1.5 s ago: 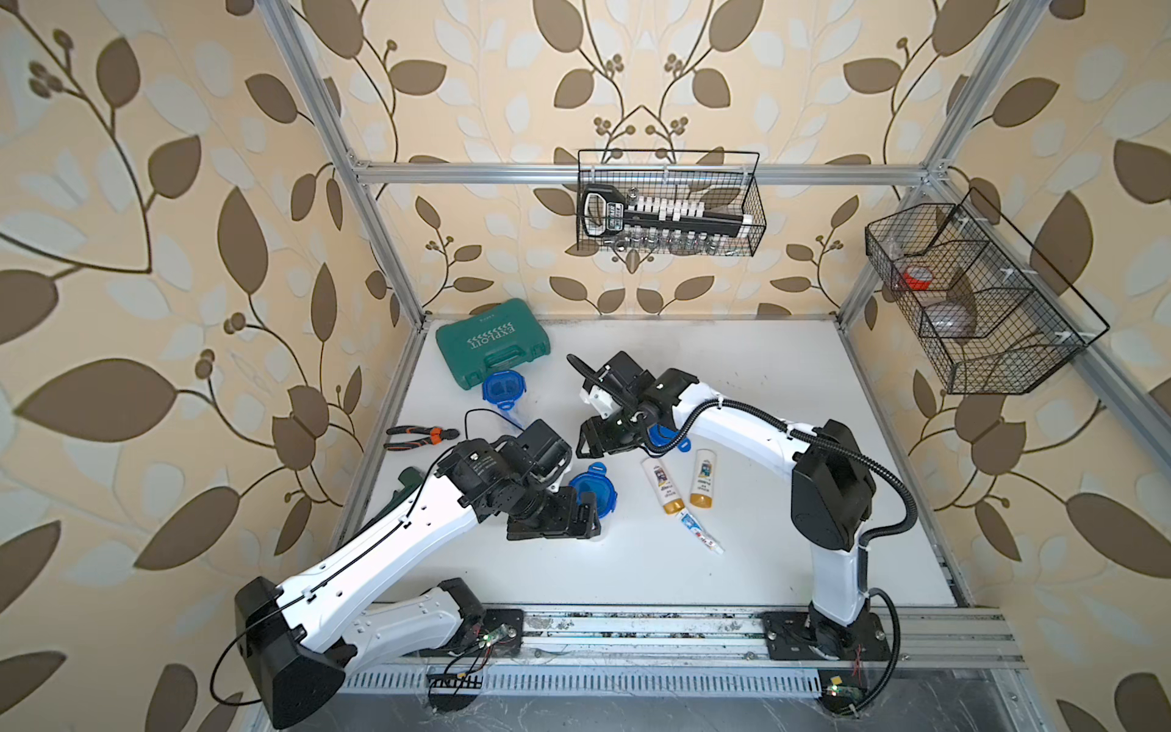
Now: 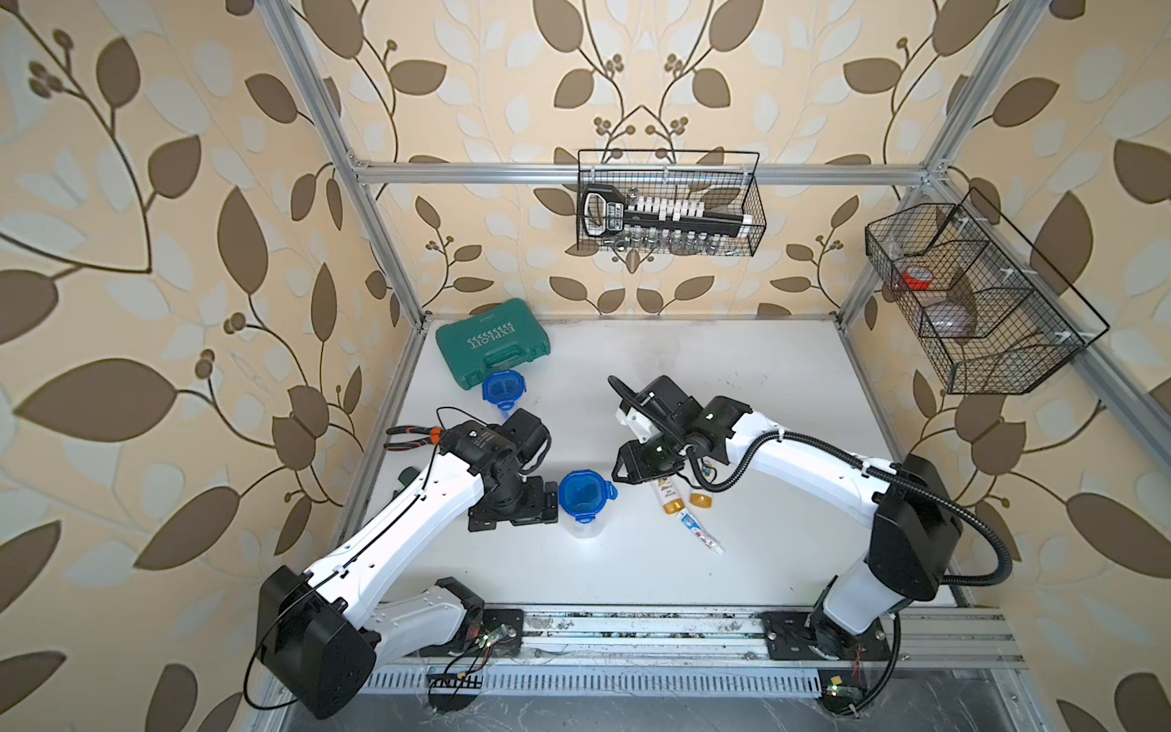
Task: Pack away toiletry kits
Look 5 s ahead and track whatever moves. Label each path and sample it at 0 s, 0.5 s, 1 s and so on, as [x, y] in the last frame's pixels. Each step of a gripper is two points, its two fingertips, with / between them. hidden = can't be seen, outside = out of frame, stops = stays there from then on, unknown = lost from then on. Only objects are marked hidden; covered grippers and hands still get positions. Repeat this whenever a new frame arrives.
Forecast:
clear container with blue lid: [584, 505] [583, 505] [582, 505] [582, 505] [580, 505] [578, 505] [578, 503] [578, 503] [579, 503] [577, 497] [572, 460]
robot's left gripper: [497, 525]/[551, 519] [513, 519]/[554, 506] [548, 495]/[582, 480] [552, 499]/[584, 486] [555, 508]/[586, 493] [558, 509]/[589, 493] [538, 494]/[586, 478] [538, 495]/[591, 479] [554, 498]/[603, 480] [555, 497]/[600, 482] [544, 431]/[587, 423]
robot's right gripper: [614, 477]/[632, 473] [626, 494]/[644, 491] [617, 491]/[634, 489] [610, 495]/[627, 493] [605, 497]/[622, 495] [600, 502]/[617, 500] [627, 485]/[647, 486] [640, 479]/[665, 479] [666, 482]/[691, 483] [672, 475]/[697, 477] [690, 450]/[717, 455]

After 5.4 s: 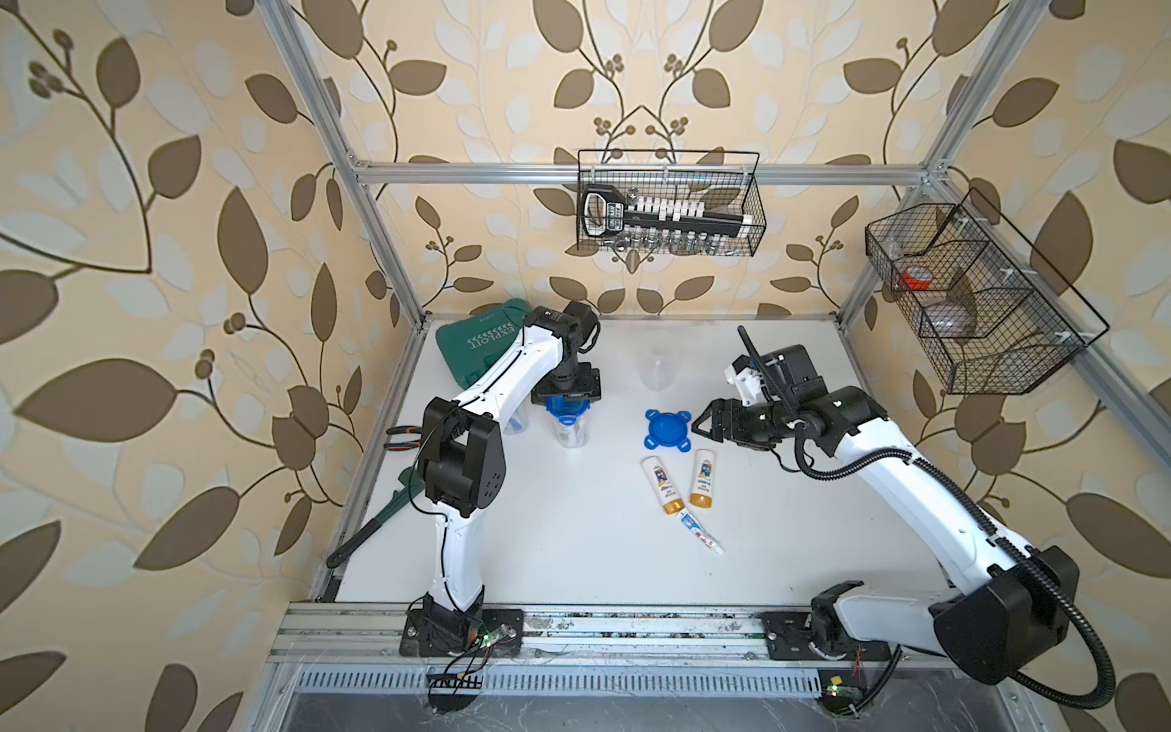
clear lidless container: [655, 361] [655, 361] [655, 361] [655, 361] [659, 366] [642, 401] [620, 493] stops
robot's left gripper: [549, 403]/[590, 400] [549, 384]/[594, 382] [541, 397]/[592, 392] [541, 428]/[591, 418] [536, 442]/[585, 430] [516, 450]/[566, 435] [510, 479]/[560, 463] [503, 490]/[554, 473] [503, 492]/[554, 476] [516, 470]/[565, 456] [541, 459]/[586, 444]
robot's right gripper: [693, 428]/[722, 435] [681, 395]/[716, 406] [667, 342]/[694, 358] [665, 349]/[680, 356] [677, 370]/[683, 371] [657, 393]/[663, 392] [633, 495]/[639, 492] [629, 503]/[646, 492] [613, 479]/[644, 464] [704, 444]/[753, 450] [699, 468]/[741, 476]

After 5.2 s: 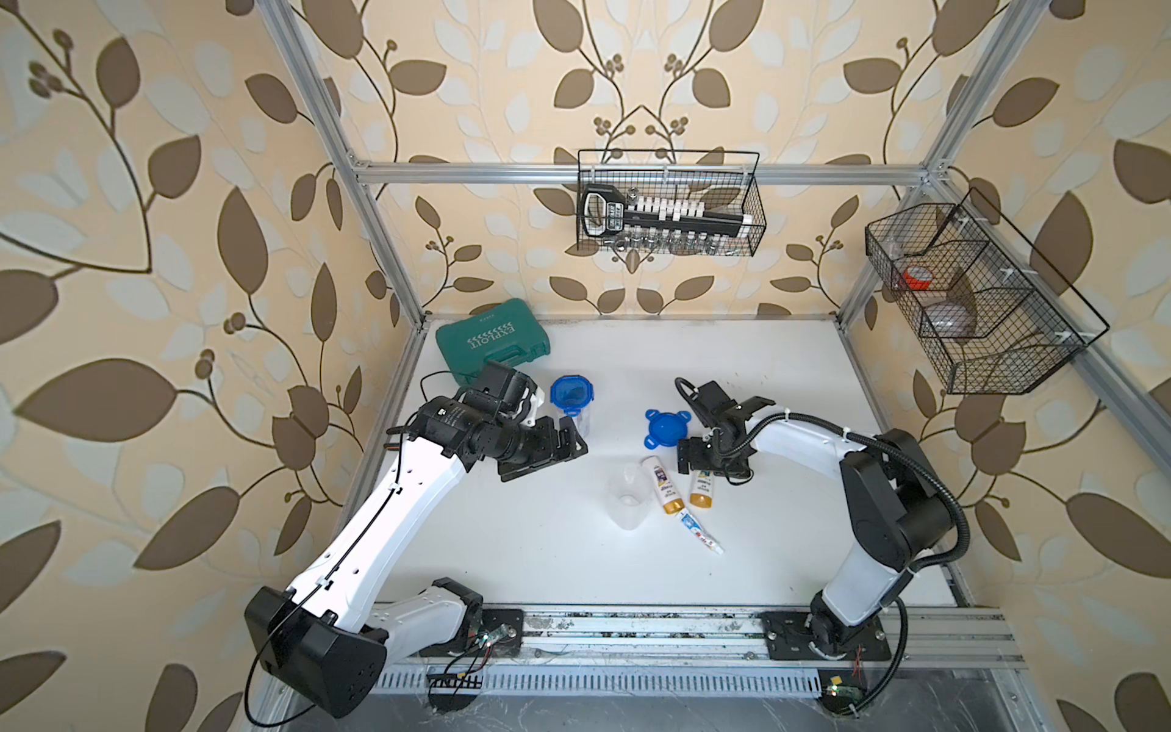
white bottle with orange cap: [703, 478] [710, 478] [712, 476] [712, 475] [688, 468] [657, 463] [635, 472] [626, 470] [638, 445] [647, 427] [650, 422]
robot's left gripper: [540, 465]/[585, 449] [543, 462]/[588, 446] [540, 463]/[585, 448] [542, 456]/[588, 441] [556, 445]/[597, 429] [607, 446]/[643, 431] [619, 458]/[637, 449] [614, 450]/[623, 445] [628, 416]/[634, 411] stops
robot's right gripper: [682, 470]/[724, 473] [695, 490]/[736, 490] [703, 489]/[724, 489] [699, 487]/[718, 487] [700, 480]/[714, 479] [653, 480]/[664, 470] [630, 482]/[642, 471] [636, 464]/[673, 444] [651, 442]/[660, 449] [648, 435]/[648, 439] [651, 432]/[650, 434]

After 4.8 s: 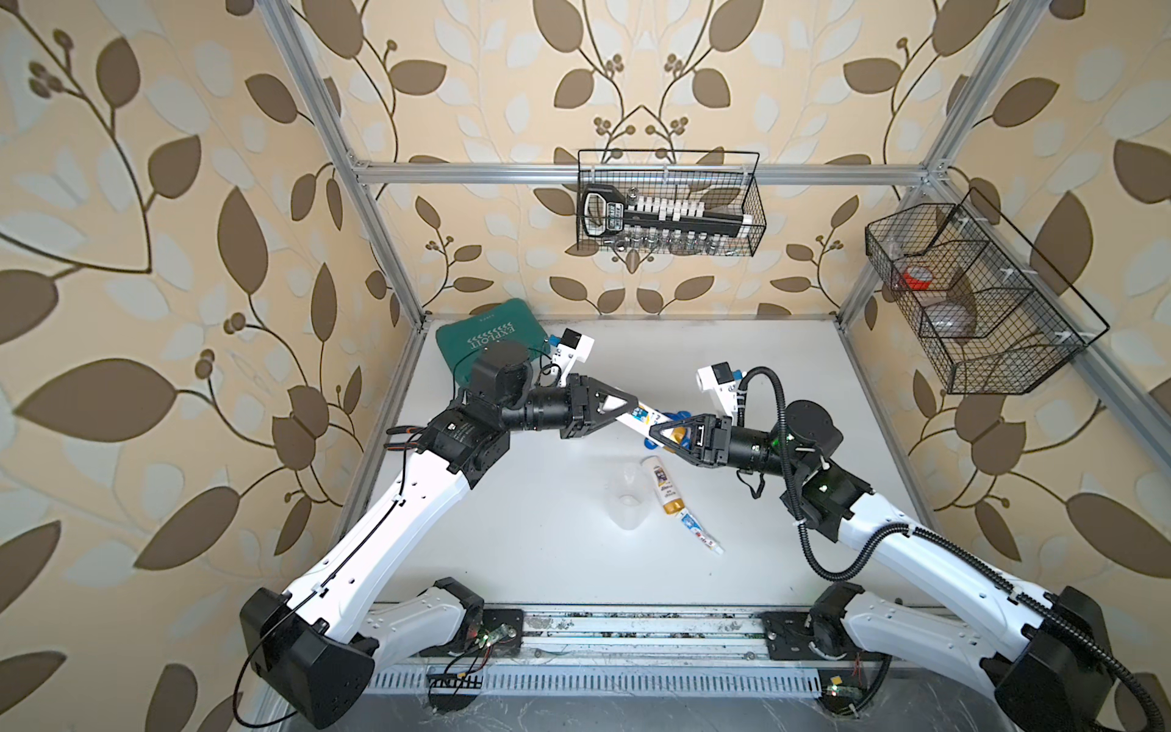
clear lidless container: [628, 498] [628, 498] [628, 498] [625, 495] [622, 492] [619, 489] [607, 490] [588, 487] [569, 486] stops
white bottle with orange cap: [648, 423] [653, 421] [647, 473] [638, 483] [628, 483] [619, 483] [602, 492] [583, 489] [565, 488] stops
robot's left gripper: [633, 407]/[637, 403] [578, 430]/[609, 408] [534, 430]/[576, 414] [532, 432]/[575, 417] [527, 434]/[571, 420] [526, 432]/[570, 418] [528, 429]/[572, 414] [543, 459]/[585, 441] [536, 479]/[565, 465] [512, 455]/[536, 435] [535, 470]/[558, 451]
robot's right gripper: [650, 431]/[649, 433] [658, 430]/[662, 431] [637, 492]/[646, 488] [649, 492]/[658, 487] [625, 491]/[634, 485] [621, 488]/[639, 475] [653, 456]/[684, 445] [678, 498]/[710, 495] [665, 502]/[696, 500] stops

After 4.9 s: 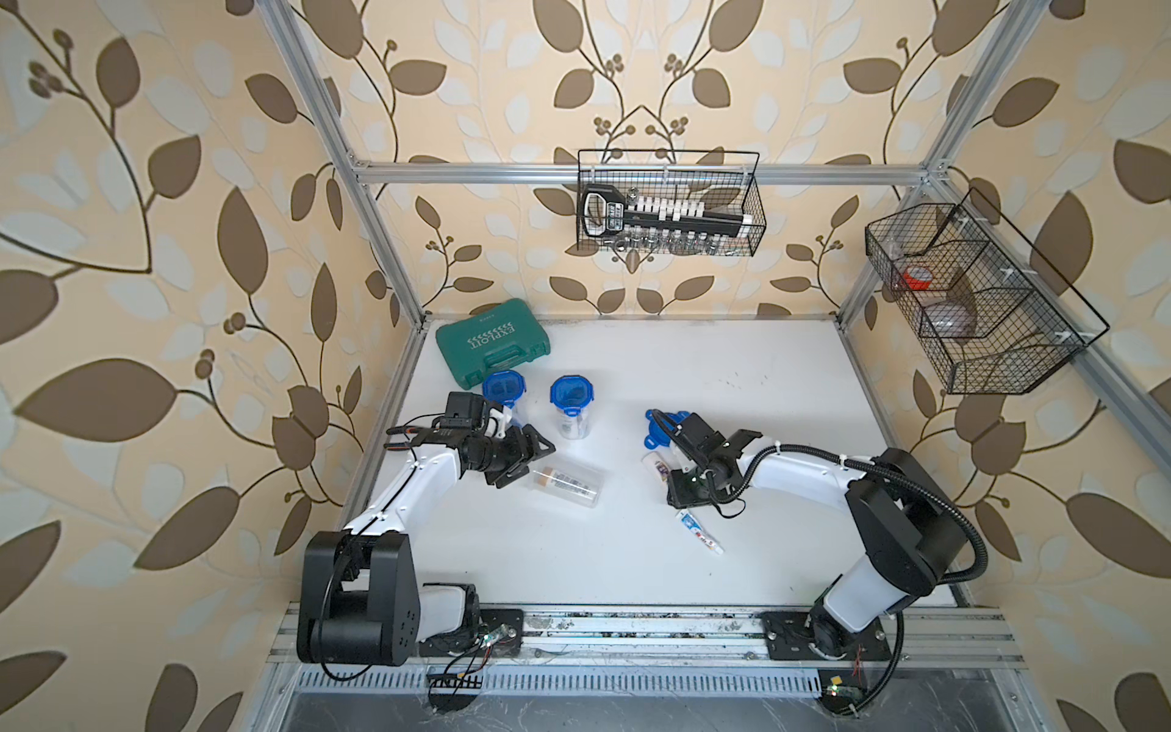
clear lidless container: [569, 483] [582, 483] [591, 483] [600, 481] [588, 488] [560, 492] [580, 509] stops
white bottle with orange cap: [565, 485] [576, 487] [586, 488] [596, 487] [584, 490] [553, 494] [575, 508] stops
white bottle with orange cap: [666, 479] [686, 481] [690, 479] [690, 478] [690, 478] [690, 478] [690, 478] [692, 477] [692, 474] [678, 464] [655, 454]
robot's left gripper: [529, 468]/[553, 448] [550, 473]/[570, 458] [565, 478]/[583, 466] [581, 471]/[587, 467] [588, 470]/[591, 469] [571, 480]/[573, 480] [595, 500]/[598, 501] [591, 503]/[609, 508] [582, 498]/[623, 505] [558, 464]/[603, 449] [568, 458]/[610, 439]
robot's right gripper: [670, 502]/[689, 499] [688, 504]/[705, 503] [690, 498]/[713, 499] [714, 469]/[739, 477] [721, 467]/[746, 475] [722, 468]/[761, 478] [697, 479]/[736, 482] [679, 482]/[710, 478] [683, 480]/[698, 478] [679, 459]/[692, 455] [646, 462]/[657, 453]

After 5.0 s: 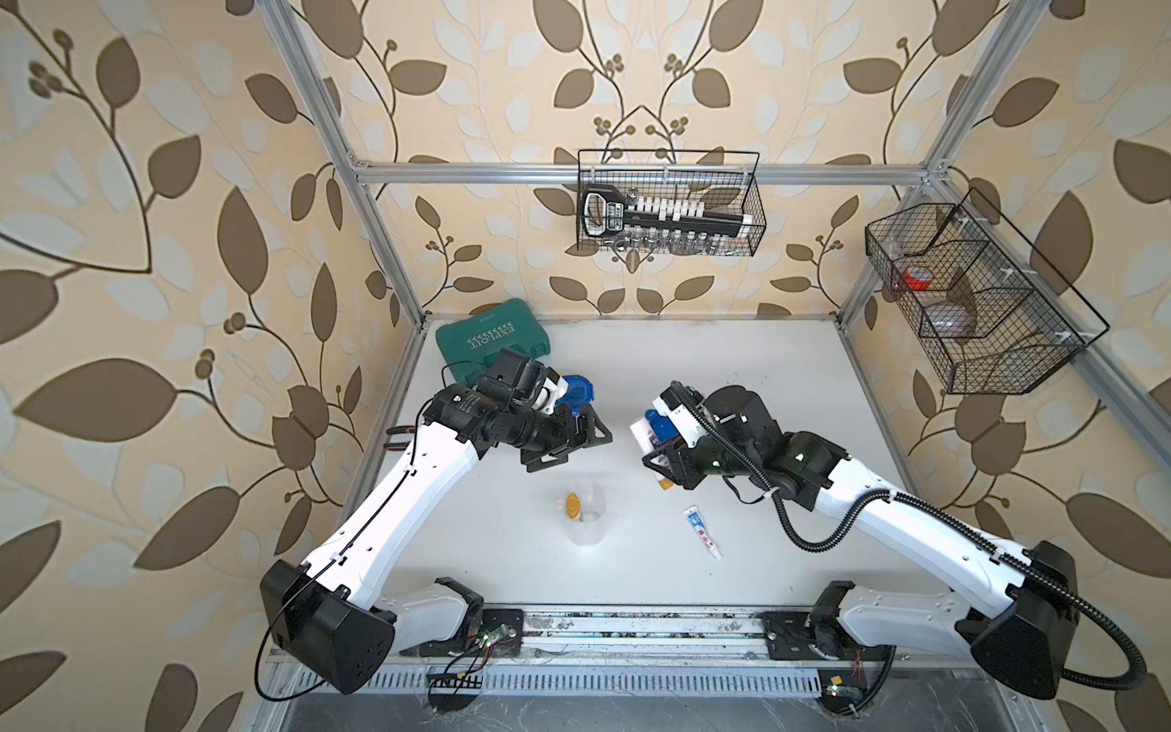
white bottle with orange cap: [653, 454] [640, 456] [640, 465] [634, 470] [628, 475] [622, 479] [614, 469] [613, 431] [618, 408] [618, 397] [620, 397]
robot's left gripper: [569, 457]/[610, 438] [579, 468]/[615, 446] [587, 465]/[619, 439] [603, 462]/[629, 441] [611, 461]/[624, 451] [611, 463]/[620, 457] [606, 460]/[614, 454] [595, 415]/[602, 409] [600, 400]/[605, 392] [601, 389]/[605, 381] [602, 390]/[606, 382]
robot's right gripper: [645, 460]/[655, 452] [633, 463]/[643, 454] [631, 471]/[641, 463] [619, 479]/[628, 470] [615, 480]/[623, 471] [614, 484]/[623, 474] [605, 477]/[630, 454] [644, 424]/[664, 430] [632, 419]/[641, 430] [627, 405]/[631, 418] [625, 398]/[626, 409]

